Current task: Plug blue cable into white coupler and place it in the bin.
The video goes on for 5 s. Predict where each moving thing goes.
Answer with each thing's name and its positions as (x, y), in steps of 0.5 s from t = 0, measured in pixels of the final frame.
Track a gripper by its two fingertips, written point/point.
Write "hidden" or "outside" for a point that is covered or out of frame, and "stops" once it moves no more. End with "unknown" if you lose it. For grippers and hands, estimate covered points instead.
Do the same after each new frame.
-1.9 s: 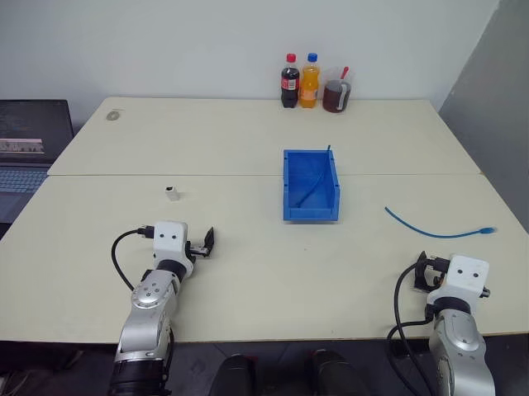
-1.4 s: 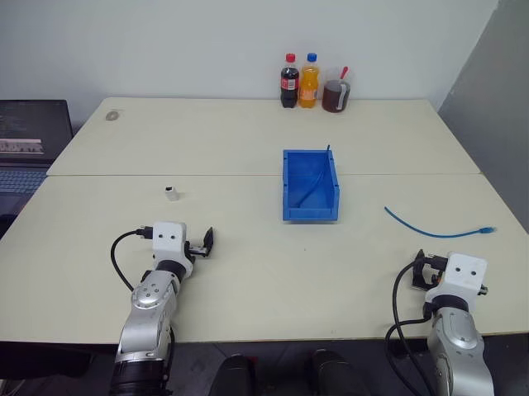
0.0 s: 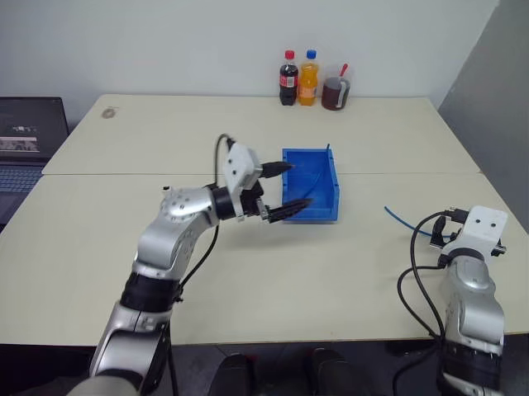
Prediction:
blue network cable: (439, 233) (433, 231) (435, 229) (442, 241) (417, 256) (353, 266) (330, 276) stops
left gripper: (294, 166)/(312, 200) (334, 186)/(336, 228) (343, 180)/(344, 221) (337, 190)/(335, 233) (291, 204)/(298, 243) (238, 256)/(259, 289) (215, 269)/(243, 299) (220, 270)/(248, 302) (230, 253)/(244, 292) (256, 253)/(255, 292) (272, 263)/(265, 290)
right gripper: (442, 217)/(488, 226) (447, 215)/(483, 237) (463, 229)/(471, 233) (453, 212)/(459, 213) (385, 228)/(387, 224) (305, 254)/(305, 249) (284, 266)/(283, 262) (281, 277)/(280, 265) (306, 278)/(309, 245) (316, 278)/(328, 242) (320, 276)/(339, 244)

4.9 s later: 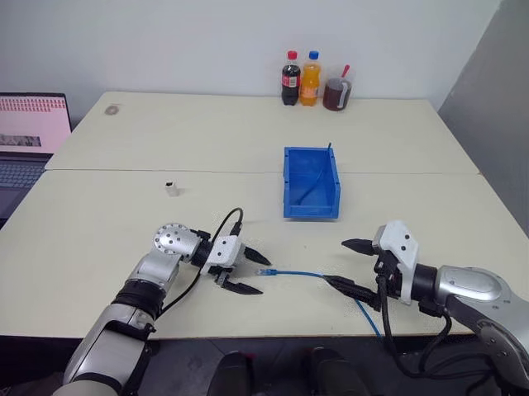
blue network cable: (329, 281) (334, 262) (339, 244) (367, 236) (383, 236) (385, 232) (386, 226) (388, 218) (390, 207) (395, 200) (404, 202)
left gripper: (271, 264)/(263, 293) (276, 259)/(272, 277) (281, 254)/(281, 262) (294, 259)/(294, 263) (301, 265)/(301, 269) (302, 266)/(303, 270) (295, 268)/(297, 275) (256, 250)/(268, 256) (200, 217)/(226, 220) (155, 191)/(193, 190) (160, 188)/(187, 187)
right gripper: (322, 276)/(341, 243) (313, 275)/(330, 245) (303, 274)/(319, 247) (301, 270)/(314, 253) (299, 269)/(309, 259) (300, 265)/(305, 259) (301, 263)/(304, 260) (303, 254)/(306, 251) (308, 238)/(311, 234) (315, 225)/(317, 221) (323, 226)/(325, 223)

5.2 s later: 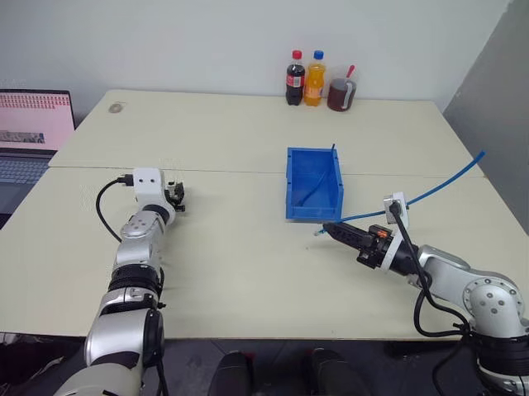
blue network cable: (403, 203) (389, 193) (375, 182) (345, 205) (335, 216) (334, 216) (328, 220) (324, 226) (341, 201) (386, 121) (341, 148)
small white coupler: (173, 189) (222, 223) (272, 258) (298, 263) (298, 264) (298, 264) (297, 263) (294, 266) (300, 246) (316, 174) (317, 199)
left gripper: (166, 184)/(180, 183) (220, 218)/(229, 223) (274, 253)/(277, 263) (298, 257)/(303, 272) (298, 257)/(303, 271) (298, 257)/(303, 271) (298, 257)/(302, 271) (295, 259)/(299, 272) (290, 238)/(297, 260) (261, 171)/(287, 195) (249, 179)/(279, 196)
right gripper: (323, 227)/(325, 224) (314, 231)/(316, 226) (305, 234)/(308, 229) (298, 252)/(299, 244) (295, 259)/(297, 251) (295, 258)/(298, 251) (293, 260)/(296, 252) (292, 263)/(294, 255) (300, 238)/(302, 232) (324, 156)/(326, 152) (322, 153)/(323, 148)

